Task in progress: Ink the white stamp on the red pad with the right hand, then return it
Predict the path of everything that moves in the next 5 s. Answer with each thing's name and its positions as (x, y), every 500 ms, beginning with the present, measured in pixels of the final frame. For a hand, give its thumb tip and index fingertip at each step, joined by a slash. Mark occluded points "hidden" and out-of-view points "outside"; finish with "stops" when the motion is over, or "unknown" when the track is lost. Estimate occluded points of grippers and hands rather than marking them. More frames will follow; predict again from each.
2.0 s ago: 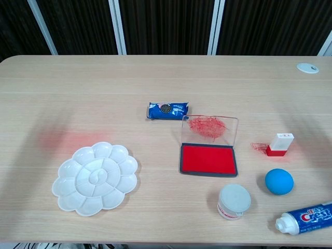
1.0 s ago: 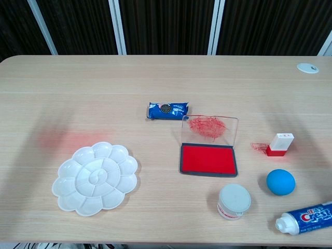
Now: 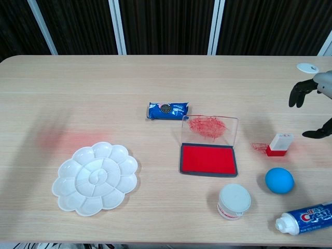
white stamp with red base: (280, 145) (280, 145) (280, 145) (280, 145) (280, 145) (280, 145) (278, 132) (253, 129) (221, 136) (212, 146) (208, 151)
right robot hand: (303, 134)/(290, 106) (287, 141)/(277, 117) (281, 145)/(274, 129) (279, 148)/(274, 137) (278, 149)/(274, 140) (276, 148)/(274, 140) (275, 135)/(272, 127) (250, 132)/(247, 123) (217, 140)/(215, 131) (208, 150)/(206, 140) (204, 155)/(203, 145)

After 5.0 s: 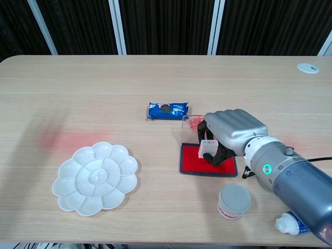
white stamp with red base: (208, 151) (208, 153) (208, 149) (203, 148) (199, 152) (199, 155) (200, 151) (217, 136) (264, 124) (281, 126) (272, 134)
right robot hand: (204, 155)/(202, 145) (204, 158)/(203, 147) (203, 153)/(202, 142) (199, 152)/(197, 141) (196, 157)/(194, 146) (195, 160)/(193, 149) (196, 156)/(195, 145) (213, 140)/(212, 130) (261, 128)/(259, 117) (277, 129)/(276, 119) (269, 137)/(268, 128)

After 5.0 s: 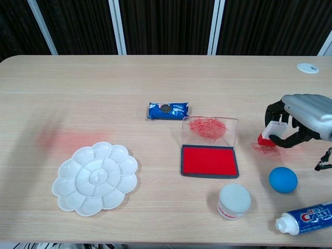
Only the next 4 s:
white stamp with red base: (272, 133) (269, 137) (271, 138) (274, 140) (275, 140) (278, 141) (279, 142) stops
right robot hand: (270, 136)/(268, 128) (266, 139)/(265, 131) (268, 141)/(267, 132) (272, 142)/(271, 134) (273, 143)/(272, 135) (274, 144)/(273, 136) (275, 147)/(275, 137) (276, 148)/(271, 134) (276, 152)/(264, 113)

